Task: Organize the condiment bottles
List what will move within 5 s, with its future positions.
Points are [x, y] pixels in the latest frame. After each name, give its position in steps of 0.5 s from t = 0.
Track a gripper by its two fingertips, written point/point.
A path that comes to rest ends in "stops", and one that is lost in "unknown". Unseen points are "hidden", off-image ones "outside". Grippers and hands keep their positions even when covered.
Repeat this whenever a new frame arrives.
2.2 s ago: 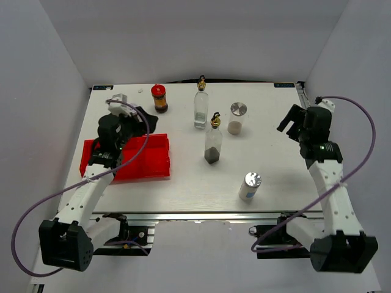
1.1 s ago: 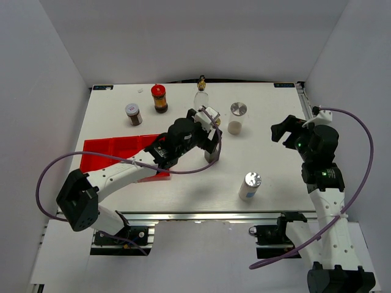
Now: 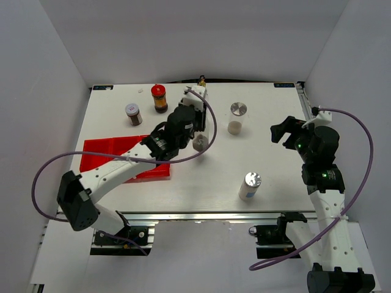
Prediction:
gold-spout glass bottle with dark contents: [200, 127] hidden hidden hidden hidden hidden hidden hidden hidden [92, 139] [92, 139]
robot's left gripper: [196, 109]/[205, 111] [100, 93]/[108, 87] [61, 112]/[67, 105] [66, 121]/[71, 114] [70, 126]/[74, 118] [74, 131]/[77, 124] [73, 141]/[80, 121] [70, 139]/[80, 118] [70, 126]/[85, 106] [82, 120]/[100, 104] [109, 104]/[127, 96]
robot's right gripper: [272, 126]/[292, 130] [273, 126]/[292, 130] [273, 126]/[292, 130] [274, 126]/[293, 130] [275, 126]/[294, 131] [274, 126]/[294, 131] [274, 126]/[294, 131] [265, 127]/[283, 128] [208, 127]/[225, 117] [194, 94]/[212, 88] [194, 86]/[202, 84]

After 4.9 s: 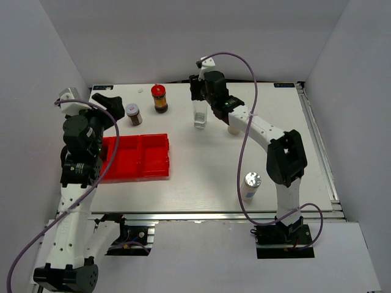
clear gold-spout glass bottle: [201, 106] [202, 108] [210, 119] [207, 131] [205, 138] [207, 143] [194, 140] [141, 140] [103, 146] [89, 151] [80, 153]
robot's left gripper: [101, 108]/[119, 97] [154, 104]/[171, 108] [186, 112]/[202, 124] [200, 123]/[212, 139] [194, 124]/[207, 141] [210, 132]/[215, 148] [198, 134]/[207, 144] [145, 132]/[161, 130] [94, 152]/[107, 141] [70, 162]/[80, 148] [66, 158]/[75, 144]
robot's right gripper: [192, 88]/[202, 84] [195, 89]/[202, 87] [202, 93]/[210, 90] [200, 111]/[206, 107] [199, 118]/[204, 112] [197, 123]/[202, 117] [198, 118]/[211, 104] [212, 114]/[228, 101] [217, 111]/[235, 100] [225, 108]/[243, 98] [230, 104]/[248, 94]

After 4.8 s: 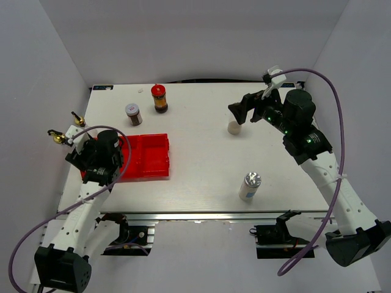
clear gold-spout glass bottle: [79, 153] [83, 153] [86, 154] [89, 154] [89, 154] hidden hidden [89, 154] stops
robot's left gripper: [68, 159]/[76, 144] [73, 158]/[80, 145] [78, 163]/[84, 150] [78, 165]/[86, 146] [73, 165]/[80, 144] [79, 162]/[90, 144] [78, 161]/[91, 141] [95, 145]/[111, 130] [124, 120]/[141, 112] [143, 84]/[161, 80] [152, 94]/[168, 93]
robot's right gripper: [229, 105]/[248, 95] [229, 104]/[247, 95] [225, 107]/[243, 96] [225, 107]/[242, 96] [225, 108]/[242, 98] [225, 108]/[242, 97] [225, 108]/[242, 97] [225, 108]/[243, 98] [233, 105]/[251, 98] [258, 116]/[278, 118] [262, 112]/[283, 115]

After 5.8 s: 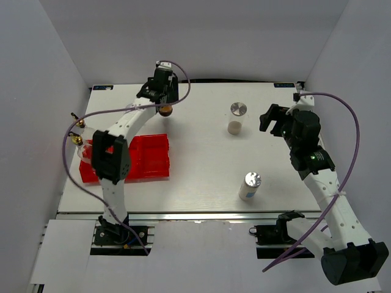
red-capped sauce jar: [164, 102] hidden hidden hidden hidden [124, 146] [124, 146] [124, 146] [124, 146] [124, 146] hidden
robot's left gripper: [156, 96]/[172, 96] [113, 125]/[129, 116] [107, 141]/[121, 132] [108, 140]/[122, 131] [108, 140]/[125, 128] [110, 124]/[128, 113] [125, 117]/[143, 112] [123, 117]/[140, 112] [130, 113]/[143, 110] [138, 100]/[154, 96] [114, 154]/[128, 145]
robot's right gripper: [262, 116]/[282, 118] [260, 118]/[280, 120] [260, 118]/[280, 120] [260, 118]/[281, 120] [261, 118]/[282, 121] [260, 118]/[281, 121] [259, 119]/[279, 121] [256, 121]/[275, 123] [255, 121]/[275, 123] [255, 120]/[274, 121] [252, 120]/[271, 121]

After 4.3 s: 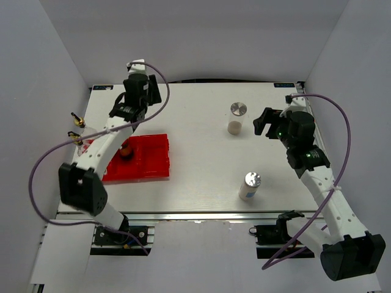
silver-lid glass shaker with beige powder: [236, 118] [236, 118] [236, 118] [236, 118] [236, 118] [236, 118] [236, 118] [236, 118] [237, 118] [236, 118] [223, 122]
robot's left gripper: [139, 95]/[155, 92] [123, 146]/[138, 139] [109, 161]/[122, 151] [112, 164]/[124, 154] [115, 163]/[127, 153] [117, 165]/[128, 155] [114, 165]/[129, 152] [108, 151]/[124, 136] stops
robot's right gripper: [255, 121]/[274, 122] [253, 121]/[272, 121] [250, 121]/[269, 121] [250, 121]/[269, 122] [250, 122]/[269, 123] [249, 125]/[267, 125] [248, 126]/[267, 126] [238, 119]/[256, 117] [233, 111]/[250, 108] [230, 113]/[244, 110] [215, 117]/[228, 111]

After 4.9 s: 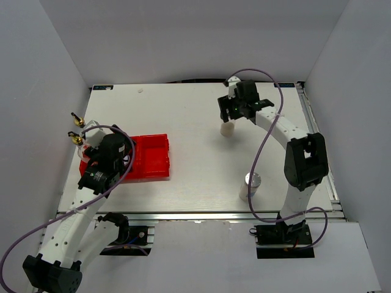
silver-lid glass shaker with beige powder: [229, 120] [177, 135] [152, 141] [154, 142] stops
silver-lid white shaker with blue label: [250, 186] [250, 186] [250, 186] [250, 186] [250, 186] [250, 186] [250, 186] [250, 186] [250, 186] [250, 187] [226, 174]
robot's left gripper: [109, 150]/[126, 136] [110, 151]/[126, 137] [109, 152]/[126, 137] [111, 153]/[127, 139] [111, 153]/[128, 139] [112, 153]/[128, 139] [113, 153]/[129, 139] [119, 151]/[136, 139] stops
robot's right gripper: [221, 116]/[234, 111] [167, 136]/[177, 122] [144, 144]/[153, 130] [146, 143]/[155, 131] [146, 143]/[155, 131] [143, 141]/[155, 125] [175, 130]/[193, 118] [241, 151]/[262, 150] [240, 176]/[260, 174] [244, 183]/[258, 181] [229, 178]/[243, 173]

